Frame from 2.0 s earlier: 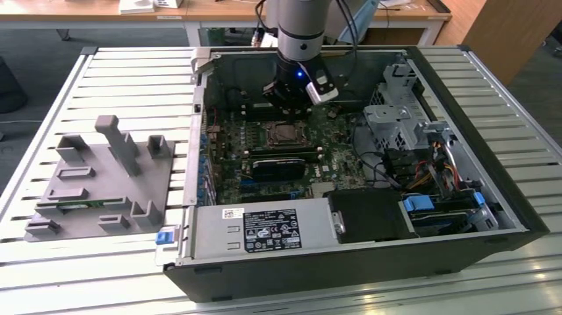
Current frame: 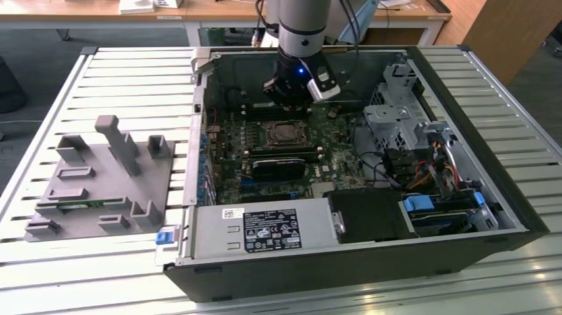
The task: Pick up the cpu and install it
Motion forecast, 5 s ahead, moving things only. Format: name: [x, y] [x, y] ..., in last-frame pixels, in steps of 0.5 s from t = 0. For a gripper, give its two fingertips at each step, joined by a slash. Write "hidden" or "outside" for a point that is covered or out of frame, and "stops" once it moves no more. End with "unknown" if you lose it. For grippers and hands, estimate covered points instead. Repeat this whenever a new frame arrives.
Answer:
gripper: [291, 121]/[291, 121] [292, 121]/[291, 121] [292, 122]/[292, 122] [293, 123]/[292, 123] [293, 124]/[293, 124] [294, 125]/[294, 125] [295, 120]/[294, 120] [295, 114]/[295, 114] [295, 113]/[295, 113] [296, 107]/[296, 107] [297, 103]/[296, 103]

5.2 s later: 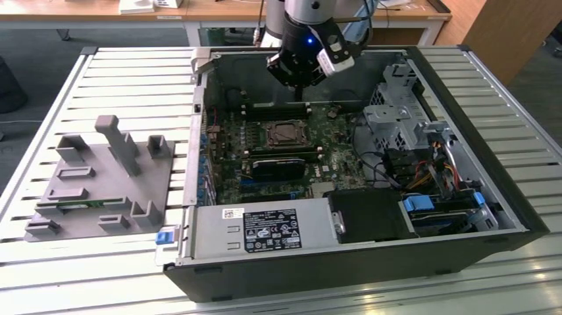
gripper: [297, 104]/[296, 104] [297, 106]/[297, 106] [297, 107]/[297, 107] [297, 107]/[297, 107] [297, 107]/[297, 107] [297, 109]/[297, 109] [298, 111]/[297, 111] [297, 113]/[297, 113] [298, 119]/[297, 119] [297, 123]/[297, 123] [296, 126]/[295, 126]

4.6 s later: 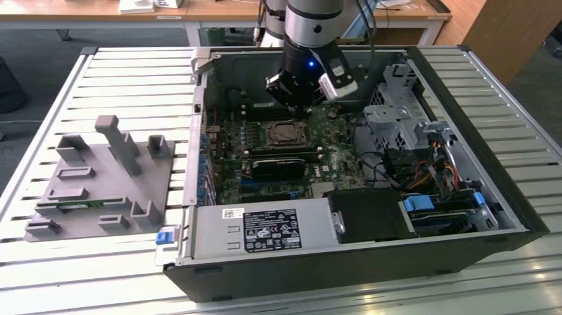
metal CPU socket lever: [300, 134] [299, 134] [297, 135] [295, 136] [292, 138] [291, 139] [290, 140] [290, 141] stops
gripper: [297, 124]/[297, 124] [296, 127]/[295, 127] [295, 135]/[295, 135] [289, 139]/[289, 139] [285, 142]/[285, 142] [285, 144]/[284, 144] [284, 146]/[284, 146] [281, 147]/[281, 147] [280, 149]/[279, 149] stops

